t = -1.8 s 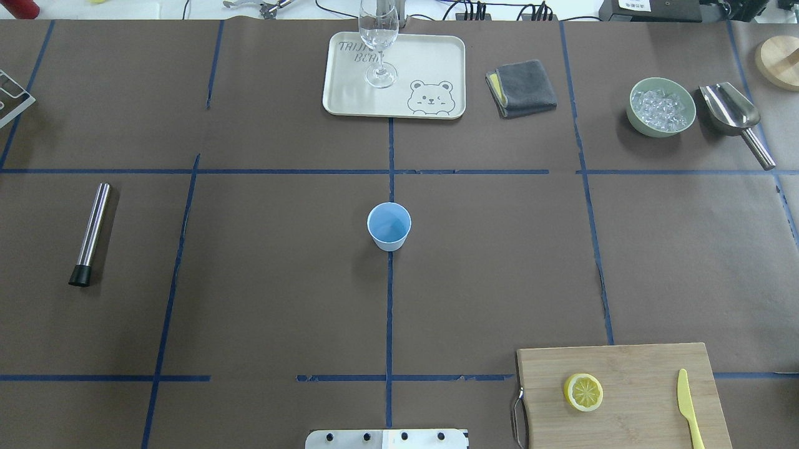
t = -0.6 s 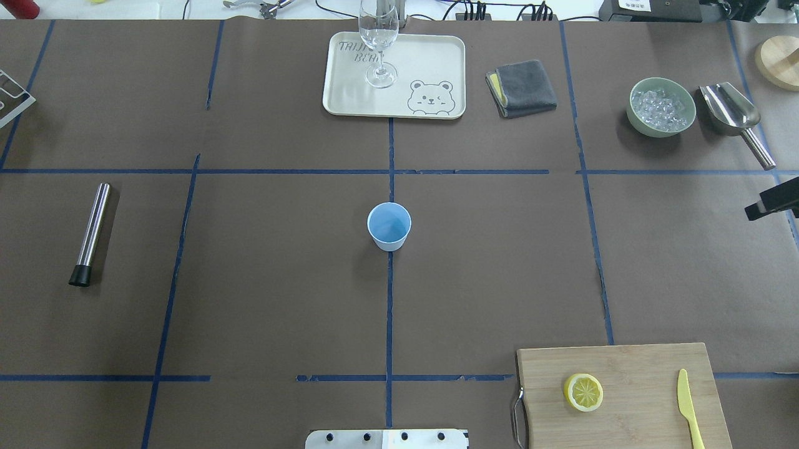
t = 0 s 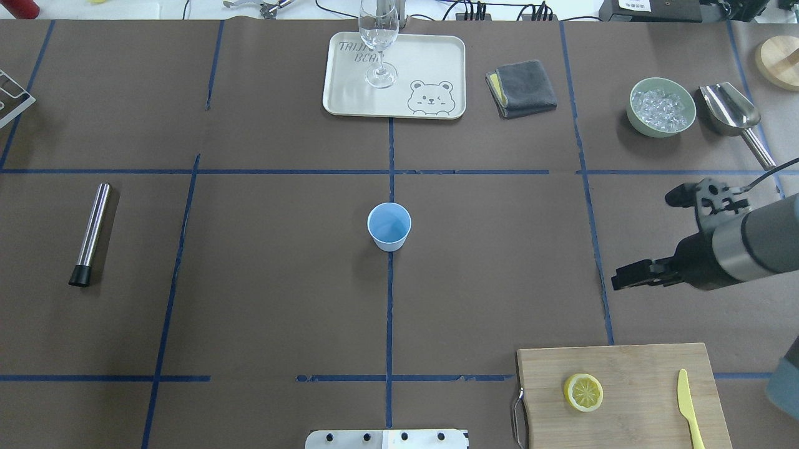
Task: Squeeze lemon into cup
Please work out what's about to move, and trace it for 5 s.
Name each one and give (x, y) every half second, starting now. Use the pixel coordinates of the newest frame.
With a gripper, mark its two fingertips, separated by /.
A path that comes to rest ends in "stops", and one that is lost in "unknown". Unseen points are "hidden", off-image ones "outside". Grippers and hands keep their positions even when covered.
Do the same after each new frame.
lemon slice: (584, 392) (584, 392) (584, 392) (584, 392) (584, 392) (584, 392) (584, 392) (585, 385) (589, 378) (591, 372) (551, 341)
robot's right gripper: (614, 285)/(660, 282) (569, 364)/(617, 361) (570, 394)/(619, 392) (570, 405)/(620, 404) (560, 404)/(609, 404) (562, 395)/(610, 395) (564, 389)/(607, 389) (568, 384)/(598, 384) (573, 374)/(599, 375) (573, 370)/(599, 371) (560, 353)/(587, 355)

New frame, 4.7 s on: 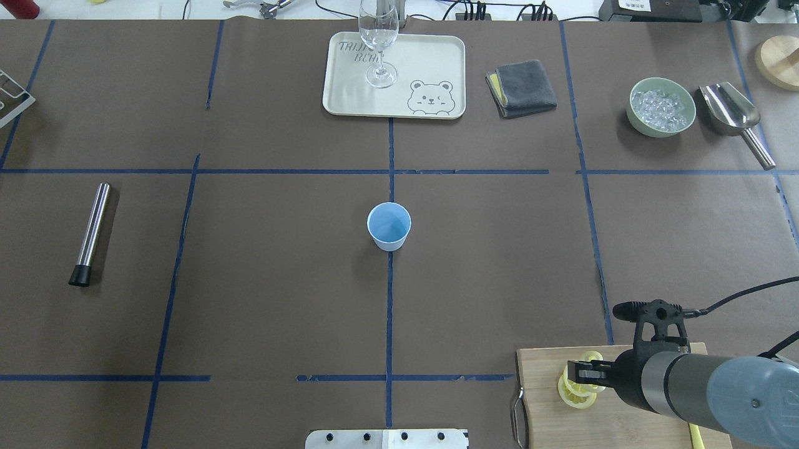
lemon slice: (591, 369) (519, 319) (447, 269) (404, 240) (391, 231) stops
steel muddler with black tip: (90, 234) (90, 234) (90, 234) (90, 234) (90, 234) (90, 234) (90, 234) (90, 234) (90, 234) (91, 233) (103, 222)
robot's left gripper: outside outside outside outside outside outside outside outside/(26, 179) (79, 206)/(120, 209) (89, 214)/(121, 216) (101, 211)/(114, 212)
robot's right gripper: (571, 367)/(598, 368) (537, 338)/(564, 341) (447, 269)/(476, 276) (378, 216)/(407, 228) (370, 210)/(399, 223) (376, 214)/(408, 228) (373, 208)/(418, 229) (452, 203)/(499, 220) (504, 212)/(552, 224) stops

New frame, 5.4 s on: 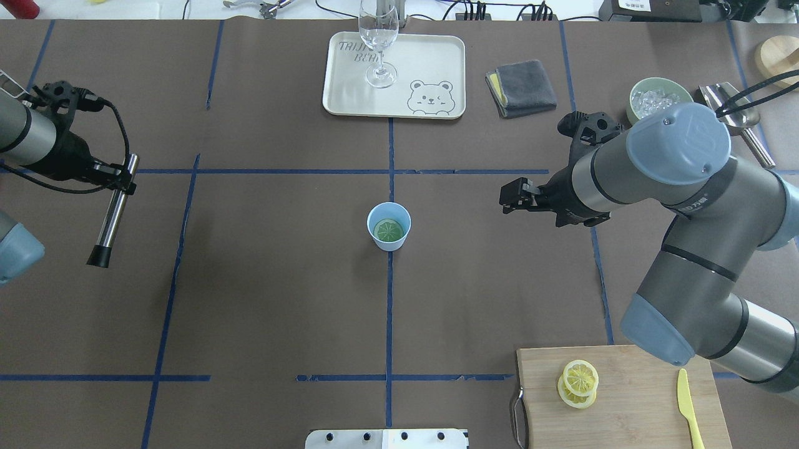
steel muddler with black tip: (114, 212) (206, 170) (289, 165) (372, 160) (374, 177) (380, 186) (388, 190) (389, 199) (391, 207) (393, 198) (392, 133)
robot's left gripper: (121, 188)/(134, 190) (229, 142)/(242, 147) (339, 118)/(353, 127) (376, 132)/(391, 141) (369, 154)/(385, 162) (377, 160)/(393, 168) (388, 164)/(402, 172) (386, 177)/(400, 185) (389, 188)/(402, 196) (393, 178)/(407, 185) (388, 109)/(405, 118)
robot's right gripper: (507, 210)/(555, 221) (534, 202)/(582, 215) (578, 199)/(628, 210) (590, 203)/(641, 213) (588, 204)/(639, 215) stops

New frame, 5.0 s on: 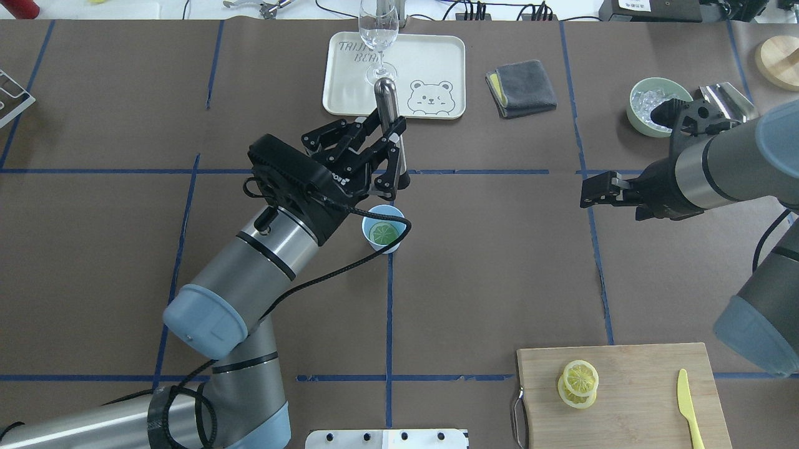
steel muddler with black tip: (392, 133) (312, 153) (233, 173) (156, 196) (89, 232) (66, 250) (78, 254) (90, 257) stops
robot's left gripper: (388, 109)/(405, 118) (328, 108)/(344, 116) (249, 124)/(262, 130) (152, 177)/(165, 181) (74, 216)/(88, 218) (63, 225)/(78, 226) (83, 223)/(98, 224) (95, 234)/(109, 236) (96, 237)/(110, 239) (94, 239)/(109, 240) (86, 237)/(117, 239)

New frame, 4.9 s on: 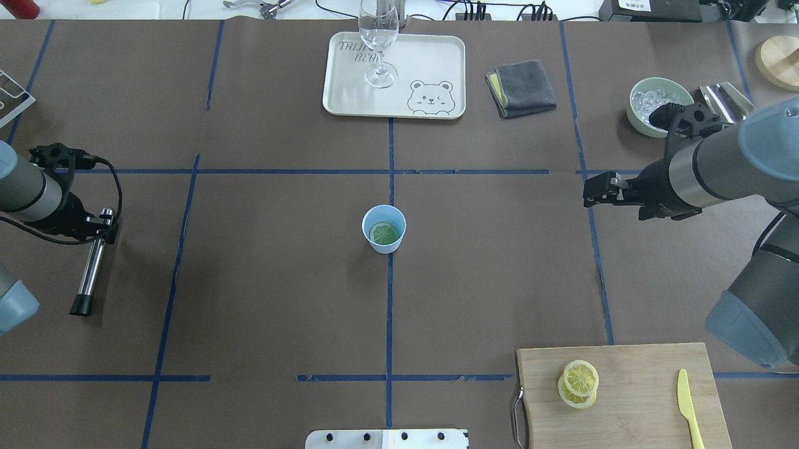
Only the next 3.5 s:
robot's left gripper: (91, 238)/(112, 240) (76, 230)/(124, 235) (10, 205)/(57, 215) outside outside outside outside outside
robot's right gripper: (587, 203)/(638, 214) (589, 203)/(639, 214) (645, 181)/(696, 188) (743, 173)/(795, 172) outside outside outside outside

